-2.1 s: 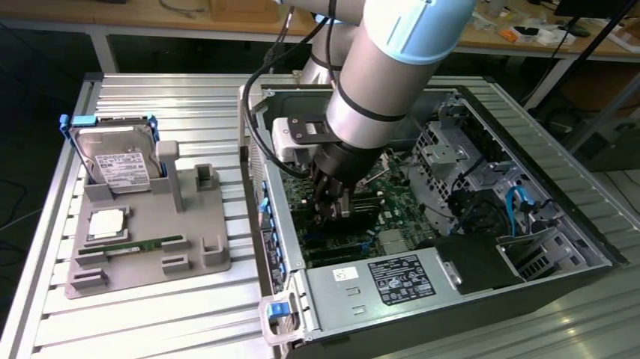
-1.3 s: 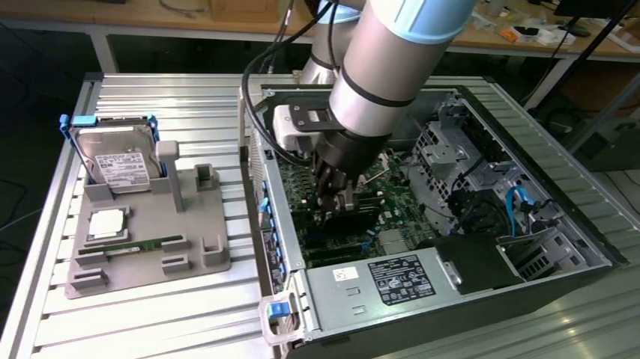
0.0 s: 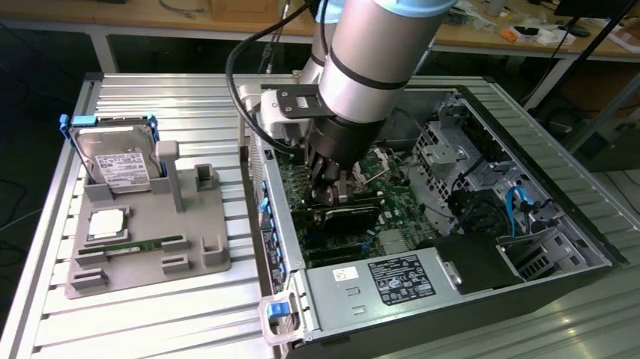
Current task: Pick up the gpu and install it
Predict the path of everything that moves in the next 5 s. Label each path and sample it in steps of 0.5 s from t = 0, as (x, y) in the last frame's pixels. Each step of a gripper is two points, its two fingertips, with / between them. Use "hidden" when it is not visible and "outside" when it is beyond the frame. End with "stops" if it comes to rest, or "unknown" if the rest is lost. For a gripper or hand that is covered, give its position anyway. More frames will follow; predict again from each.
gripper: (311, 195)/(311, 196) (302, 196)/(302, 197) (300, 194)/(300, 194) (296, 192)/(296, 193) (292, 193)/(292, 193) stops

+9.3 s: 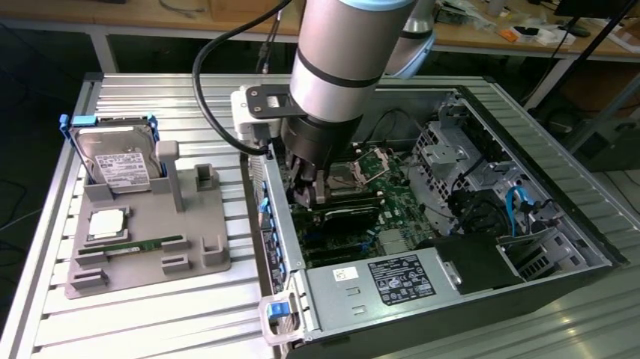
gripper: (296, 196)/(296, 196) (301, 195)/(301, 196) (303, 196)/(303, 196) (302, 199)/(302, 200) (302, 201)/(302, 201) (302, 202)/(302, 202) (301, 204)/(301, 204) (300, 208)/(300, 208) stops

